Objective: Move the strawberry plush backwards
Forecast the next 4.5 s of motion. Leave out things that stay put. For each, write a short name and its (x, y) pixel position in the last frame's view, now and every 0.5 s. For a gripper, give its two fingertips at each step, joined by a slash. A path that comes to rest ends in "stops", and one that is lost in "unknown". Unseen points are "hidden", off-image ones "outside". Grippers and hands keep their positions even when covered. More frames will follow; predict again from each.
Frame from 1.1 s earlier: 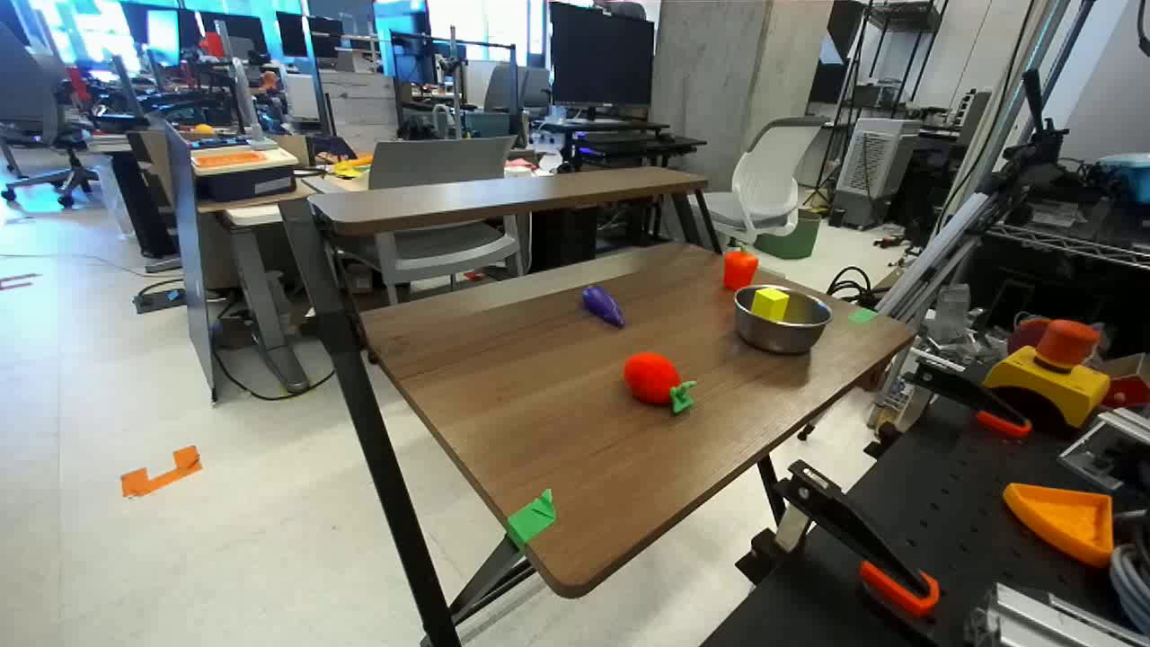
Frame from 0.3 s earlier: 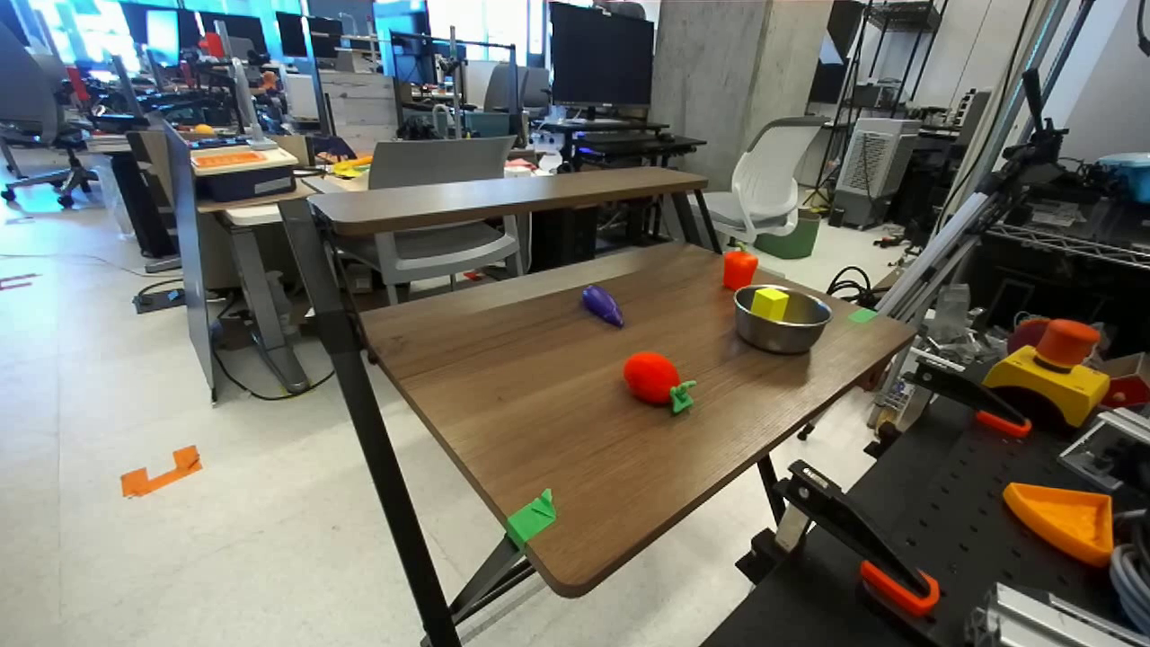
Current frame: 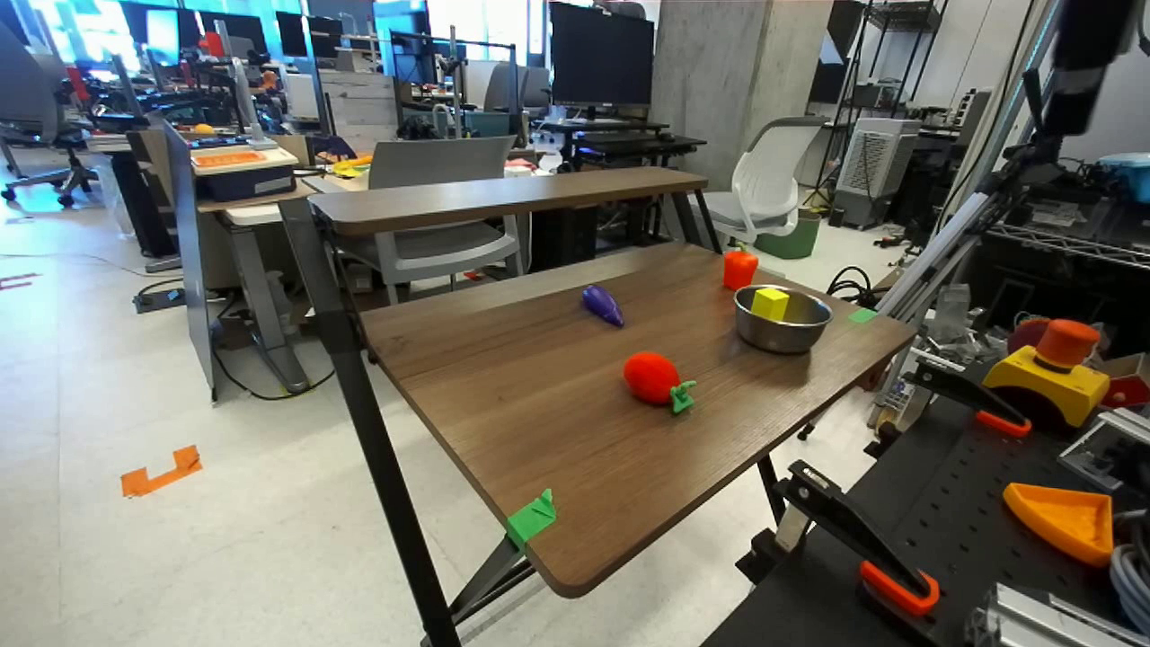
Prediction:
red strawberry plush: (658, 381) (658, 381) (658, 381) (658, 381) (650, 384) (633, 355) (586, 278) (540, 251) (514, 292) (488, 333)
gripper: (1077, 108)/(1067, 131) (842, 202)/(789, 216) (728, 281)/(664, 299) (678, 335)/(610, 358) (657, 376)/(609, 395) (626, 368)/(612, 373) (573, 266)/(563, 267) (523, 253)/(512, 254) (497, 318)/(487, 320) (496, 328)/(454, 335)

